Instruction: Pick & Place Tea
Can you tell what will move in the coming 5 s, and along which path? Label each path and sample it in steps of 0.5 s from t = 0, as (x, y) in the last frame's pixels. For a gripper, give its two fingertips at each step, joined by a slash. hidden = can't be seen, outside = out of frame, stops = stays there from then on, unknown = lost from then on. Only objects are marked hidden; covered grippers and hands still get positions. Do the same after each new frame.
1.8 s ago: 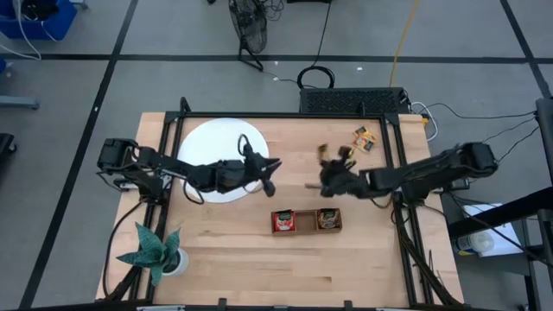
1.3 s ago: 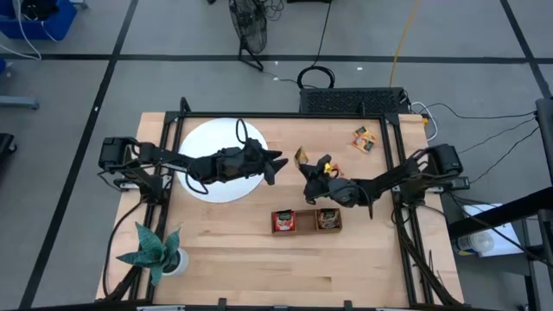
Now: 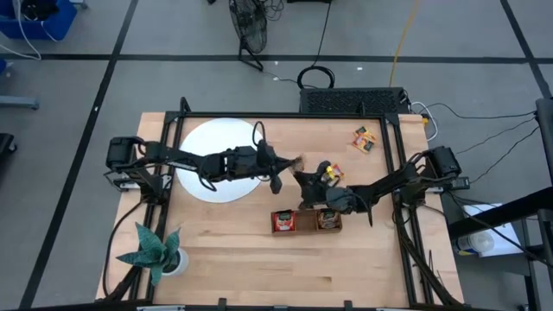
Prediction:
yellow tea packet: (298, 164) (298, 192) (306, 208) (305, 214) stops
yellow tea packet: (333, 175) (333, 175) (333, 175) (333, 175) (333, 175) (332, 175) (331, 175) (330, 174) (330, 174) (327, 176) (317, 158)
robot's left gripper: (294, 161)/(294, 161) (293, 191)/(293, 191) (307, 206)/(307, 206) (304, 211)/(304, 211) (303, 208)/(303, 210) (306, 201)/(306, 209) (288, 169)/(289, 182) (282, 168)/(284, 181) (277, 165)/(279, 178) stops
robot's right gripper: (293, 174)/(294, 172) (318, 168)/(320, 166) (327, 167)/(329, 165) (327, 167)/(329, 165) (327, 167)/(329, 165) (331, 164)/(333, 162) (336, 165)/(339, 162) (341, 172)/(347, 169) (335, 176)/(341, 174) (331, 177)/(333, 176) (320, 156)/(320, 156)

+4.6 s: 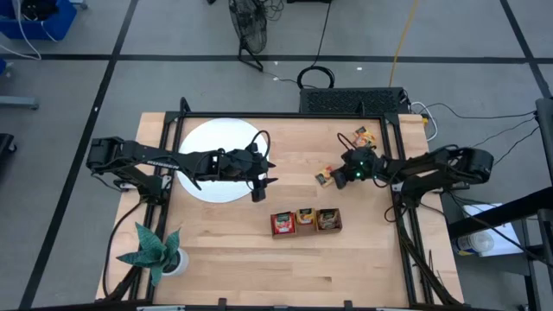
yellow tea packet: (326, 177) (315, 153) (314, 157) (313, 160) (312, 162) hidden hidden hidden (306, 220) stops
robot's left gripper: (277, 166)/(279, 178) (281, 163)/(283, 175) (299, 157)/(302, 169) (312, 160)/(316, 170) (313, 160)/(317, 171) (311, 164)/(313, 173) (301, 163)/(302, 164) (294, 179)/(294, 179) (299, 214)/(299, 214) stops
robot's right gripper: (330, 176)/(331, 176) (320, 151)/(320, 151) (320, 154)/(320, 154) (319, 157)/(319, 157) (318, 158)/(318, 158) (318, 159)/(318, 159) (316, 162)/(317, 160) (323, 153)/(324, 151) (337, 146)/(338, 144) stops

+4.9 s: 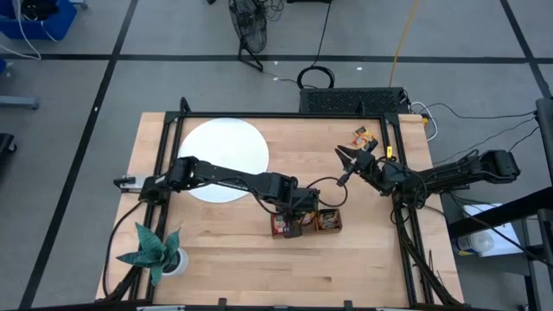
robot's left gripper: (297, 215)/(297, 215) (297, 216)/(297, 217) (300, 213)/(301, 220) (300, 185)/(301, 195) (283, 167)/(286, 177) (278, 164)/(282, 173) stops
robot's right gripper: (335, 148)/(336, 146) (335, 148)/(336, 146) (335, 148)/(336, 146) (326, 162)/(327, 160) (307, 218)/(305, 212) (302, 224)/(300, 215) (297, 221)/(297, 221) (298, 210)/(298, 210) (302, 214)/(302, 214) (301, 215)/(301, 215) (300, 215)/(302, 208)

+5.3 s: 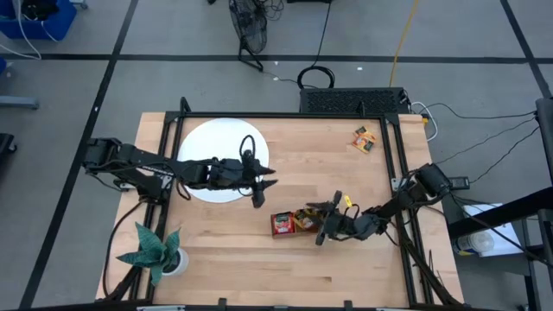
robot's left gripper: (276, 170)/(279, 178) (299, 210)/(299, 219) (304, 207)/(304, 216) (305, 211)/(305, 220) (305, 221)/(305, 221) (300, 214)/(300, 214) (301, 202)/(301, 202) (300, 208)/(300, 208) (300, 215)/(300, 215) (302, 209)/(302, 214) (310, 197)/(309, 203)
robot's right gripper: (302, 212)/(304, 205) (329, 182)/(334, 177) (332, 182)/(337, 177) (332, 182)/(337, 177) (332, 182)/(337, 177) (332, 182)/(337, 177) (333, 181)/(337, 176) (334, 177)/(338, 173) (334, 175)/(338, 171) (334, 175)/(338, 171) (347, 162)/(351, 159)

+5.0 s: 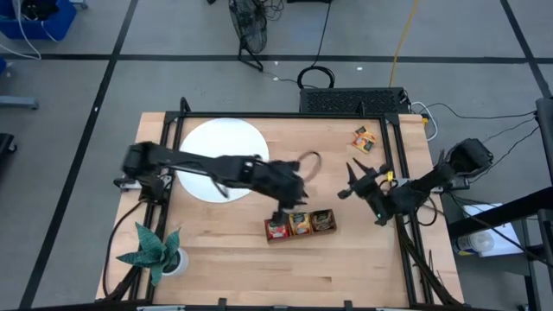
yellow tea packet: (364, 136) (364, 136) hidden hidden hidden (329, 161) hidden hidden hidden (300, 150) (300, 151)
yellow tea packet: (364, 143) (364, 143) hidden hidden hidden (308, 187) stops
robot's left gripper: (310, 197)/(309, 203) (290, 173)/(290, 178) (288, 179)/(286, 184) (287, 180)/(286, 186) (288, 177)/(287, 183) (288, 175)/(287, 180) (289, 175)/(287, 180) (289, 175)/(288, 180) (289, 172)/(288, 177) (290, 160)/(292, 165) (294, 147)/(298, 155)
robot's right gripper: (347, 162)/(351, 159) (354, 140)/(357, 139) (333, 140)/(333, 139) (368, 128)/(368, 128) (346, 139)/(346, 139) (317, 144)/(317, 144) (325, 169)/(328, 158) (331, 170)/(334, 161) (331, 161)/(331, 160) (304, 153)/(304, 153) (300, 155)/(300, 155)

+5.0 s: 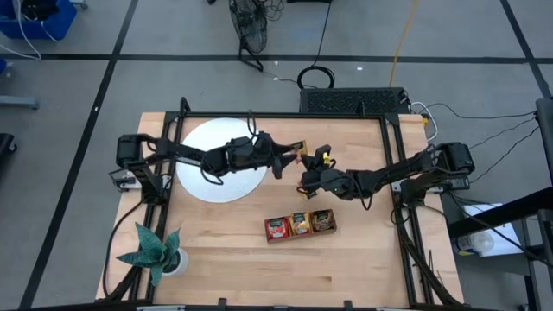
yellow tea packet: (300, 151) (300, 149) (299, 149) (299, 152) (296, 157) (296, 197) (297, 217) (298, 218) stops
robot's left gripper: (294, 147)/(298, 155) (291, 143)/(296, 150) (290, 141)/(295, 148) (294, 148)/(296, 151) (292, 142)/(292, 142) (296, 210)/(296, 210) (301, 217)/(301, 217) (299, 220)/(299, 220) (299, 217)/(299, 221) (298, 201)/(299, 206) (285, 164)/(287, 168)
robot's right gripper: (300, 155)/(300, 155) (303, 153)/(303, 153) (302, 153)/(302, 153) (300, 155)/(300, 155) (302, 168)/(304, 165) (310, 169)/(311, 166) (316, 165)/(318, 162) (316, 165)/(318, 162) (316, 165)/(318, 162) (317, 165)/(318, 163) (312, 183)/(313, 176)

